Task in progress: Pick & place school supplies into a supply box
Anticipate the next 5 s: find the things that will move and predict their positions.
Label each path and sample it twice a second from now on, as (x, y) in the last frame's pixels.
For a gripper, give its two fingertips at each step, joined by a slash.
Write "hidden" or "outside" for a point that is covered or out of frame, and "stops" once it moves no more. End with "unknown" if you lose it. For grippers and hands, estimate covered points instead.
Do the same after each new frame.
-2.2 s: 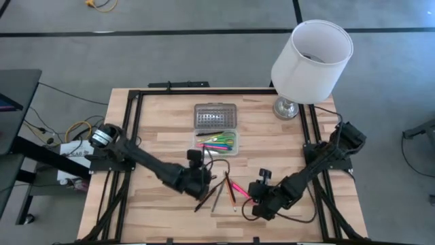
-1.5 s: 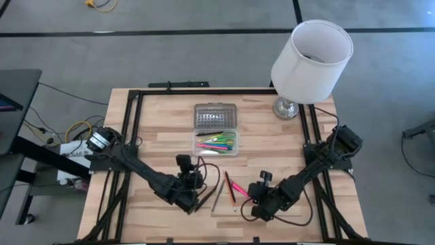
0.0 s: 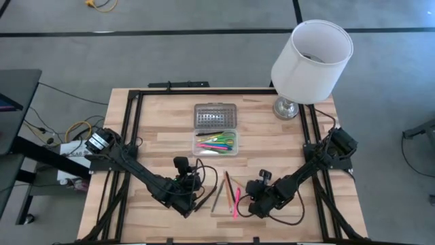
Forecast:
yellow pencil: (244, 188) (245, 187) (245, 186) (246, 186) (246, 187) (247, 188) (246, 187) (242, 180) (226, 156) (213, 137) (213, 137)
robot's left gripper: (197, 167)/(198, 172) (196, 166)/(197, 172) (196, 165)/(197, 170) (196, 165)/(197, 170) (195, 165)/(197, 170) (195, 165)/(197, 170) (195, 165)/(197, 170) (194, 166)/(195, 171) (192, 167)/(193, 172) (183, 167)/(185, 172) (182, 166)/(184, 171)
robot's right gripper: (251, 190)/(252, 186) (255, 187)/(255, 186) (265, 184)/(266, 183) (262, 181)/(263, 178) (261, 182)/(262, 179) (262, 182)/(263, 179) (263, 180)/(263, 180) (259, 173)/(259, 172) (235, 151)/(235, 151) (220, 135)/(220, 135) (218, 139)/(218, 139)

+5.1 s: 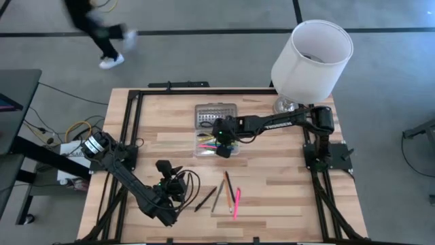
robot's left gripper: (182, 166)/(184, 171) (182, 166)/(184, 171) (186, 168)/(188, 173) (194, 173)/(196, 178) (202, 176)/(204, 182) (206, 181)/(207, 186) (210, 188)/(211, 194) (210, 192)/(211, 198) (200, 190)/(201, 196) (195, 191)/(195, 195) (190, 187)/(191, 192)
robot's right gripper: (219, 139)/(219, 139) (218, 142)/(219, 140) (219, 151)/(219, 148) (227, 168)/(227, 164) (242, 174)/(242, 170) (254, 177)/(254, 173) stops

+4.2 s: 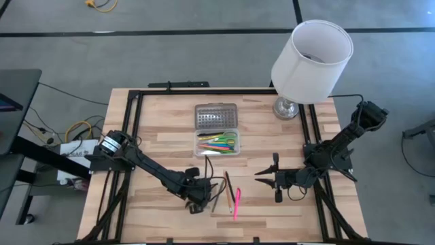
black pen: (205, 199) (205, 198) (205, 198) (204, 197) (204, 196) (205, 190) (215, 172) hidden (213, 135) stops
robot's left gripper: (197, 190)/(198, 195) (193, 190)/(193, 193) (189, 187)/(190, 192) (190, 189)/(190, 190) (191, 187)/(191, 188) (193, 182)/(193, 183) (208, 175)/(208, 175) (216, 144)/(216, 145) (219, 135)/(219, 135) (214, 133)/(214, 136) (213, 139)/(213, 145)

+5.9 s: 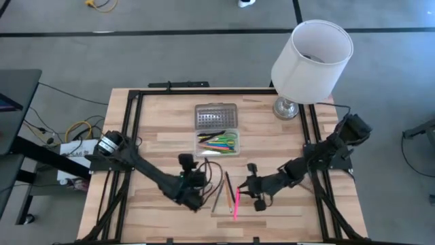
robot's left gripper: (198, 162)/(199, 168) (191, 162)/(193, 167) stops
robot's right gripper: (238, 192)/(237, 188) (231, 191)/(232, 188) (233, 198)/(235, 195) (237, 204)/(240, 201) (235, 209)/(237, 206) (236, 209)/(242, 203) (235, 208)/(241, 202) (245, 202)/(249, 198) (245, 196)/(247, 193) (243, 194)/(245, 191) (247, 187)/(247, 185)

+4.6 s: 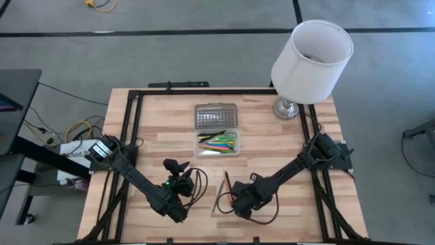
pink pen: (242, 201) (242, 200) (242, 200) (241, 197) hidden hidden (217, 143) stops
robot's left gripper: (189, 162)/(191, 167) (189, 162)/(192, 167) (190, 162)/(192, 167) (190, 162)/(192, 166) (190, 161)/(192, 166) (189, 161)/(191, 166) (188, 161)/(190, 166) (190, 162)/(192, 168) (201, 167)/(203, 172) (217, 185)/(218, 191) (219, 186)/(220, 192)
robot's right gripper: (244, 192)/(245, 189) (248, 186)/(249, 185) (251, 181)/(252, 181) (252, 176)/(252, 176) (241, 160)/(241, 159) (221, 140)/(221, 140) (221, 139)/(221, 136) (222, 148)/(223, 140) (239, 154)/(239, 148) (255, 167)/(255, 161) (255, 172)/(255, 165)

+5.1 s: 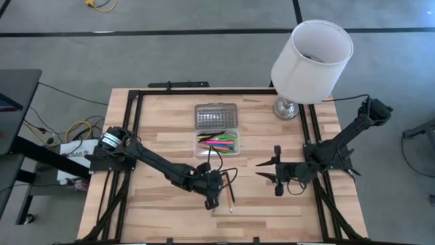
gray pen: (218, 195) (218, 195) (218, 195) hidden hidden hidden hidden (212, 189) (211, 187) (210, 185) (210, 182)
robot's left gripper: (219, 185)/(220, 192) (218, 191)/(219, 198) (217, 190)/(219, 199) (218, 192)/(221, 201) (214, 188)/(217, 197) (208, 182)/(209, 192) (208, 180)/(210, 189) (208, 182)/(209, 186) (205, 180)/(205, 182) (204, 178)/(204, 181) (207, 176)/(207, 182)

